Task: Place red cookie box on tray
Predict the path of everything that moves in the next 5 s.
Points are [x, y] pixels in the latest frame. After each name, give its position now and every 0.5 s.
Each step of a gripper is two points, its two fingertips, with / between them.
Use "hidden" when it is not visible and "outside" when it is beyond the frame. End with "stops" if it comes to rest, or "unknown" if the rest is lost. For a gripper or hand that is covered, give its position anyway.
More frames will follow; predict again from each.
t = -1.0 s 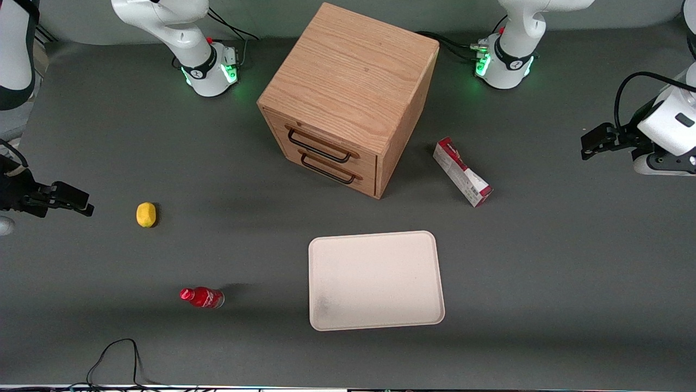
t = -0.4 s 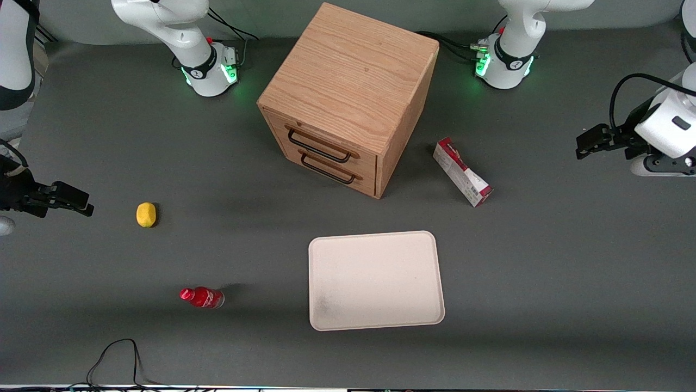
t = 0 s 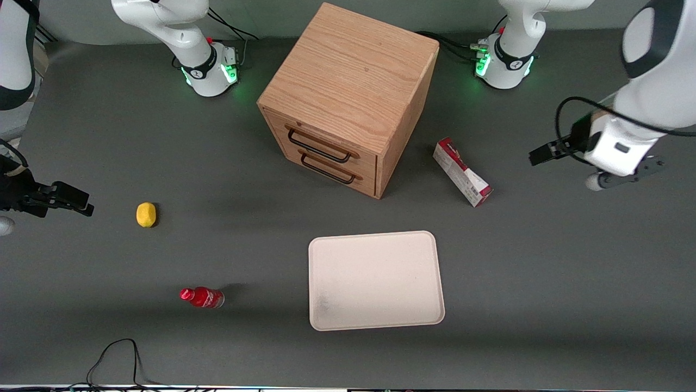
red cookie box: [462, 172] [462, 172] [462, 172] [462, 172] [463, 176] [465, 183] [486, 210] [464, 248] [437, 269] [425, 274] [423, 274]
right gripper: [531, 154]/[533, 164] [486, 163]/[490, 172] [467, 172]/[476, 172] [458, 177]/[470, 171] [458, 181]/[471, 174] [460, 187]/[473, 181] [476, 211]/[492, 207] [454, 250]/[472, 249] [428, 270]/[444, 270] [417, 275]/[432, 275] [428, 273]/[440, 278]

